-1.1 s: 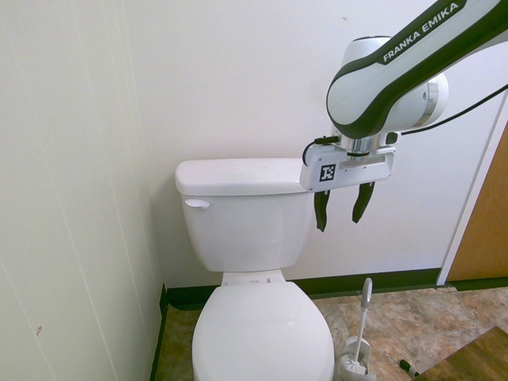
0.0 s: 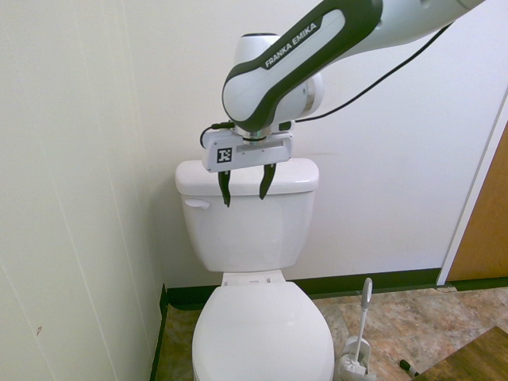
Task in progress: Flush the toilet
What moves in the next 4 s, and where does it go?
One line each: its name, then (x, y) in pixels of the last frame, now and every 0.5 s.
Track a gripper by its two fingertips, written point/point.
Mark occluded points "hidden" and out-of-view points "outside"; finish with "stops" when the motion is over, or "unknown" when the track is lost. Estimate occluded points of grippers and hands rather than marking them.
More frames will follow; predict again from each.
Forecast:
robot gripper: (228, 207)/(262, 199) (205, 199)/(239, 192) (192, 201)/(223, 195) (183, 202)/(212, 196) (183, 200)/(204, 196) (188, 198)/(197, 196) (191, 201)/(194, 200) (191, 207)/(193, 206) (191, 210)/(194, 209)

